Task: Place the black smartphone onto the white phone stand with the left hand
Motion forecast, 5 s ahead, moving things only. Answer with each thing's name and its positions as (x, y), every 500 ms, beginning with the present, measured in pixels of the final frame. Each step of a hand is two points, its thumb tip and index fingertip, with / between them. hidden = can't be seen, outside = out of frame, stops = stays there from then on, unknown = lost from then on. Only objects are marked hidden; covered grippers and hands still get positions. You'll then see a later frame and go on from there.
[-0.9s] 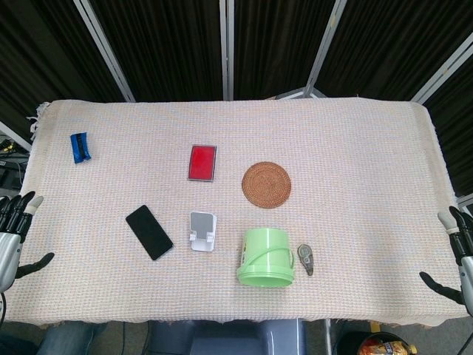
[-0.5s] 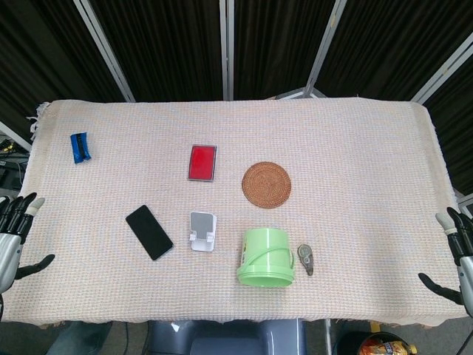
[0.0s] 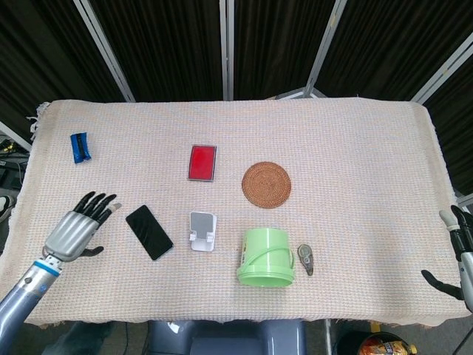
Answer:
black smartphone: (149, 232) (149, 232) (149, 231) (147, 225) (153, 208) (181, 204) (193, 209) (199, 211) (204, 214) stops
left robot hand: (102, 248)/(120, 205) (135, 248)/(159, 222) (141, 247)/(170, 226) (139, 240)/(168, 221) (145, 220)/(175, 209) (167, 217)/(196, 205) (178, 218)/(206, 211) (184, 219)/(212, 214) (188, 221)/(218, 217) (186, 220)/(232, 223) (170, 209)/(205, 194)
right robot hand: (423, 271)/(441, 212) (427, 270)/(446, 212) (431, 269)/(452, 210) (433, 270)/(456, 211) (436, 271)/(461, 211) (442, 273)/(468, 213) (445, 274)/(472, 215) stops

